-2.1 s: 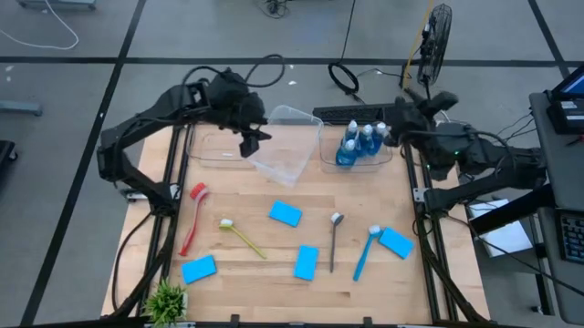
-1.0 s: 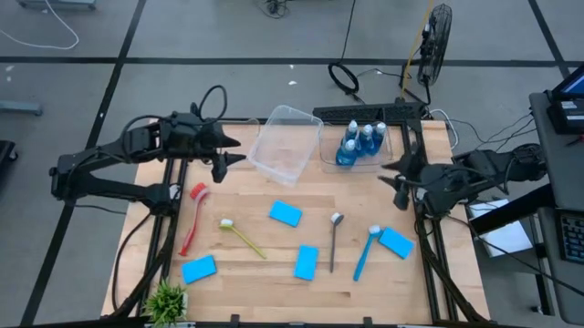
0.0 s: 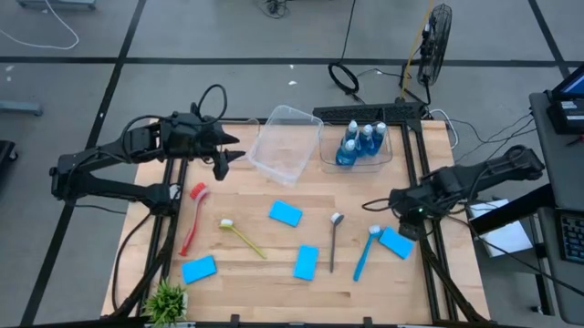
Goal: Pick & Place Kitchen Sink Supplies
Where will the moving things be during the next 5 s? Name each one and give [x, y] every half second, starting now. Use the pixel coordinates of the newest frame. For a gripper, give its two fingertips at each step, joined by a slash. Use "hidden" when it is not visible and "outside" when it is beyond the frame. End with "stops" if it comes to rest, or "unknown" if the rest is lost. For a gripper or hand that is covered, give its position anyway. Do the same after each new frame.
blue sponge: [396, 242] [396, 242] [396, 242] [396, 242] [396, 244] [396, 247] [391, 253] [369, 251] [360, 215] [350, 179] [341, 144]
robot's left gripper: [241, 140]/[246, 151] [241, 139]/[245, 150] [240, 138]/[245, 150] [240, 138]/[245, 150] [240, 138]/[245, 150] [240, 138]/[245, 149] [240, 138]/[245, 149] [240, 138]/[245, 149] [241, 138]/[246, 150] [247, 129]/[252, 141] [278, 137]/[282, 150]
robot's right gripper: [402, 227]/[404, 220] [398, 231]/[400, 224] [397, 237]/[402, 229] [396, 237]/[403, 229] [399, 237]/[402, 233] [398, 238]/[398, 238] [391, 244]/[391, 244] [367, 241]/[367, 241] [353, 194]/[353, 194] [349, 159]/[349, 159] [350, 140]/[350, 140]

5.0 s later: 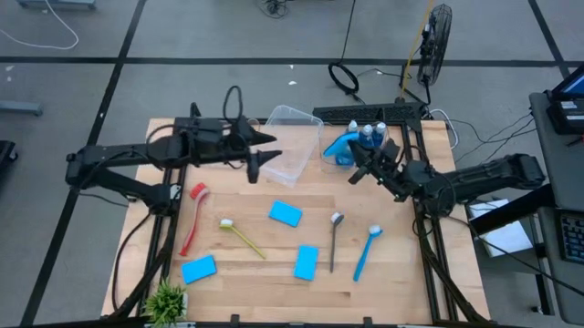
blue sponge: [341, 144] [334, 142] [327, 141] [327, 142] [323, 145] [319, 147] [300, 139] [272, 123] [244, 107] [211, 111] [210, 127]
robot's left gripper: [278, 137]/[282, 150] [302, 141]/[306, 155] [310, 142]/[315, 156] [312, 139]/[317, 153] [313, 140]/[318, 154] [313, 146]/[316, 152] [314, 148]/[314, 149] [293, 124]/[293, 125] [241, 108]/[242, 108] [207, 114]/[208, 114] [213, 129]/[214, 129]
robot's right gripper: [350, 140]/[350, 140] [338, 136]/[338, 136] [336, 137]/[336, 137] [334, 139]/[334, 139] [331, 142]/[331, 142] [326, 145]/[326, 145] [325, 147]/[325, 146] [321, 155]/[325, 148] [324, 156]/[329, 148] [333, 153]/[338, 145] [334, 154]/[339, 146]

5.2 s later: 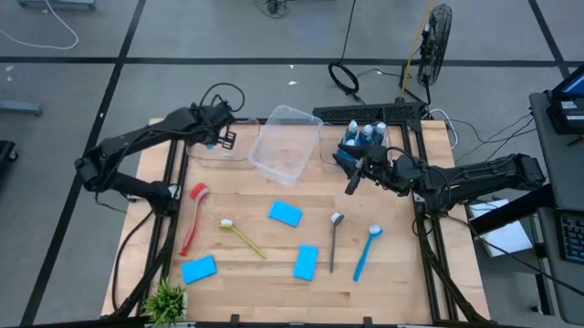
blue sponge: [211, 134] [213, 140] [211, 138] [211, 140] [211, 144] stops
robot's left gripper: [212, 134]/[212, 134] [213, 141]/[214, 141] [211, 138]/[211, 138] [209, 142]/[210, 141] [207, 143]/[210, 143] [201, 141]/[212, 142] [213, 149]/[227, 151] [217, 138]/[230, 141] [246, 157]/[253, 167] [269, 187]/[275, 200] [272, 216]/[281, 222]

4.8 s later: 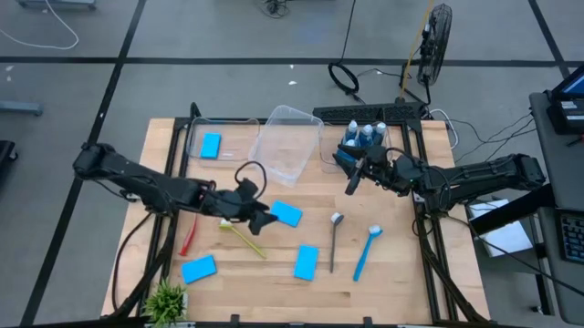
robot's left gripper: [272, 208]/[279, 217] [271, 229]/[283, 229] [274, 225]/[286, 223] [275, 221]/[286, 217] [278, 214]/[291, 207] [283, 223]/[298, 215] [282, 225]/[294, 213] [278, 225]/[290, 213] [276, 227]/[288, 215] [275, 231]/[287, 220] [272, 233]/[286, 223]
robot's right gripper: [334, 154]/[338, 146] [334, 154]/[338, 146] [333, 158]/[338, 150] [342, 175]/[344, 166] [356, 182]/[357, 174] [363, 186]/[362, 178] [364, 186]/[363, 178] [365, 190]/[364, 182] stops

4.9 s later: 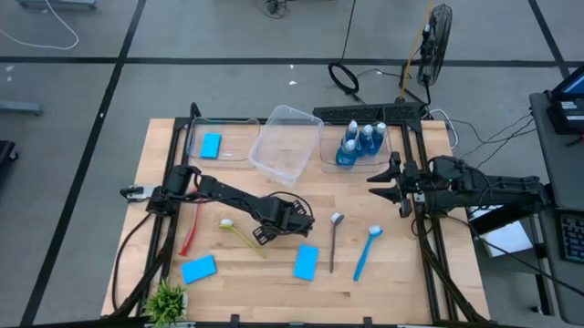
blue sponge: hidden hidden hidden hidden [282, 224] [297, 230] [316, 244] [320, 230] [292, 201] [257, 168] [221, 135]
robot's left gripper: [272, 233]/[286, 223] [268, 235]/[282, 226] [269, 232]/[274, 229] [268, 238]/[268, 238] [276, 228]/[277, 228] [297, 230]/[297, 230] [319, 240]/[319, 240] [322, 232]/[322, 232] [303, 211]/[303, 211] [259, 177]/[259, 177] [216, 138]/[216, 138]

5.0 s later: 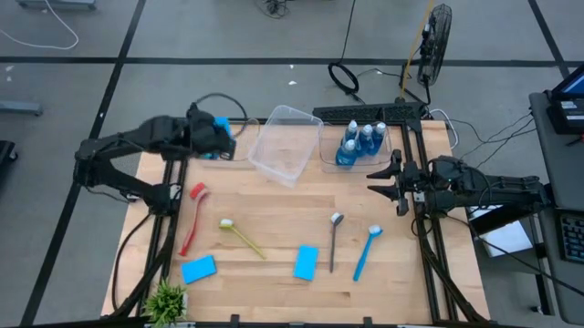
blue sponge: [221, 135] [212, 121] [213, 109] [227, 120] [229, 145] [233, 144] [221, 141] [214, 140] stops
robot's left gripper: [216, 138]/[216, 138] [204, 122]/[204, 122] [207, 112]/[207, 112] [221, 123]/[221, 123] [223, 147]/[223, 147] [226, 147]/[226, 147] [213, 143]/[213, 143] [206, 145]/[206, 145] [204, 145]/[205, 145] [201, 143]/[207, 145] [202, 134]/[214, 138]

